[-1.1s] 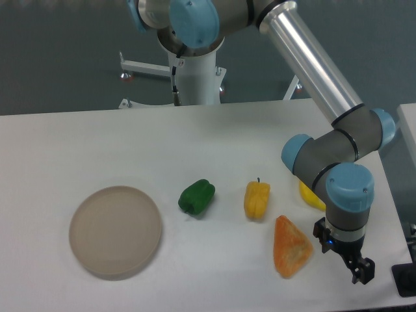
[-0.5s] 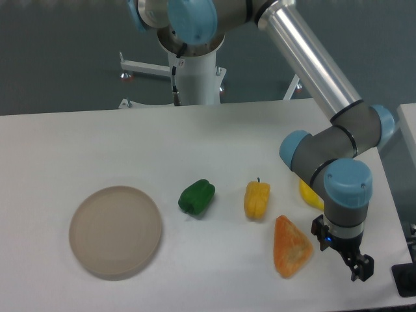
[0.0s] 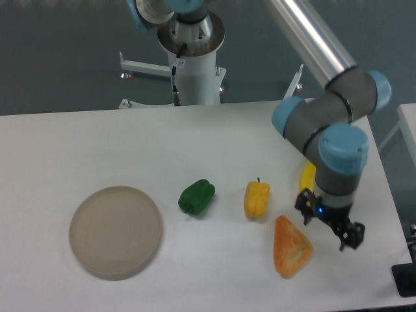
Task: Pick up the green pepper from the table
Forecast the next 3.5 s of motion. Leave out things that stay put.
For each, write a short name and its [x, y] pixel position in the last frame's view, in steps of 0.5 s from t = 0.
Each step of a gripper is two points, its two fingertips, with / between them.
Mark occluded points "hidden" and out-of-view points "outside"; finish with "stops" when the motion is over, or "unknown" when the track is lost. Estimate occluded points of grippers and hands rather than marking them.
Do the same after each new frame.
green pepper: [197, 198] [197, 198] [197, 198] [197, 198] [197, 198] [197, 198] [196, 198] [218, 200]
gripper: [344, 251]/[311, 227] [315, 205]/[280, 186] [264, 193]/[233, 175] [227, 193]/[199, 175] [213, 196]/[186, 176] [210, 201]/[184, 182] [201, 199]/[192, 192] [219, 202]/[210, 197]

